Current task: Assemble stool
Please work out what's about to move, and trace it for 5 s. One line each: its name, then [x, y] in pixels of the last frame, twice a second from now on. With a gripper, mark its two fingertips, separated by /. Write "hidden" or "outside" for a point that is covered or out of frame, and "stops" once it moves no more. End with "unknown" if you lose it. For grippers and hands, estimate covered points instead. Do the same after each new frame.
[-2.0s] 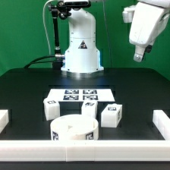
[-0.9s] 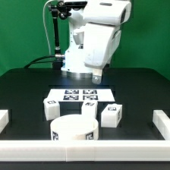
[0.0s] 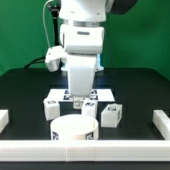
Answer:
round white stool seat: [74, 129] [74, 129] [74, 129] [74, 129] [74, 129] [73, 129] [86, 131] [107, 132] [128, 132] [135, 132] [139, 132]
gripper: [78, 103]/[77, 91] [77, 107]/[76, 94] [72, 121]/[72, 106] [72, 127]/[71, 111] [72, 119]/[71, 117] [71, 119]/[71, 118] [81, 119]/[81, 118] [105, 119]/[104, 118] [123, 122]/[123, 121] [137, 122]/[136, 121] [138, 125]/[135, 118]

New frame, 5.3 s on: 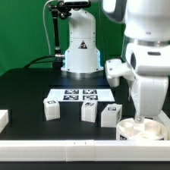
gripper: [139, 122]/[134, 107] [117, 106]/[113, 91] [114, 108]/[115, 94] [93, 109]/[109, 99] [87, 108]/[112, 102] [83, 106]/[114, 105] [90, 105]/[120, 107] [94, 106]/[123, 107] [92, 106]/[121, 107] [92, 105]/[120, 107] [91, 109]/[118, 110]

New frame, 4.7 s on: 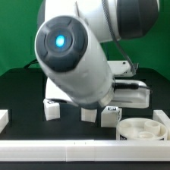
white stool leg with tags: [112, 115] [112, 115] [112, 115] [112, 115] [112, 114] [114, 108] [115, 101] [117, 96] [119, 96] [121, 91] [129, 91]
gripper: [91, 105]/[118, 106] [92, 110]/[120, 111] [95, 116]/[123, 117] [99, 117]/[120, 117] [102, 116]/[116, 116] [103, 99]/[117, 99] [104, 95]/[120, 94] [108, 89]/[125, 86] [108, 94]/[126, 91] [111, 75]/[130, 72] [115, 77]/[134, 74]

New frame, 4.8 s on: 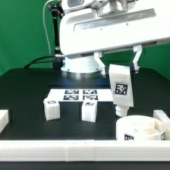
white stool leg with tags: [121, 89] [141, 94] [144, 99] [147, 103] [151, 108] [148, 112] stops
gripper: [111, 76]/[130, 73] [129, 81]/[147, 78] [137, 87]/[155, 84] [138, 93]/[156, 90] [140, 97]/[158, 94] [138, 102]/[156, 99] [138, 102]/[156, 100] [131, 101]/[164, 95] [132, 82]/[168, 76] [129, 86]/[165, 80] [128, 86]/[163, 80]

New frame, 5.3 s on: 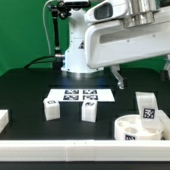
round white stool seat: [139, 130] [139, 130] [139, 130] [139, 130] [140, 130] [140, 130] [140, 130] [141, 130] [142, 131] stops
white stool leg with tags: [148, 113] [148, 113] [148, 113] [148, 113] [148, 113] [148, 113] [149, 113] [153, 113] [157, 113] [159, 114] [160, 114]
gripper: [128, 86]/[163, 79] [133, 89]/[161, 84] [145, 94]/[158, 89] [157, 101]/[154, 95] [155, 105]/[150, 100] [154, 104]/[151, 100] [149, 104]/[154, 101] [149, 104]/[164, 102] [149, 104]/[167, 102] [149, 105]/[168, 104] [152, 104]/[166, 105]

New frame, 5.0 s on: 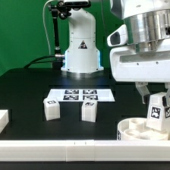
gripper: [152, 104]/[166, 105] [157, 103]/[167, 106] [156, 99]/outside [153, 100]/outside [154, 101]/outside [155, 102]/outside [160, 103]/outside [166, 105]/outside outside/[161, 103] [167, 112]/[157, 107] [165, 112]/[157, 107]

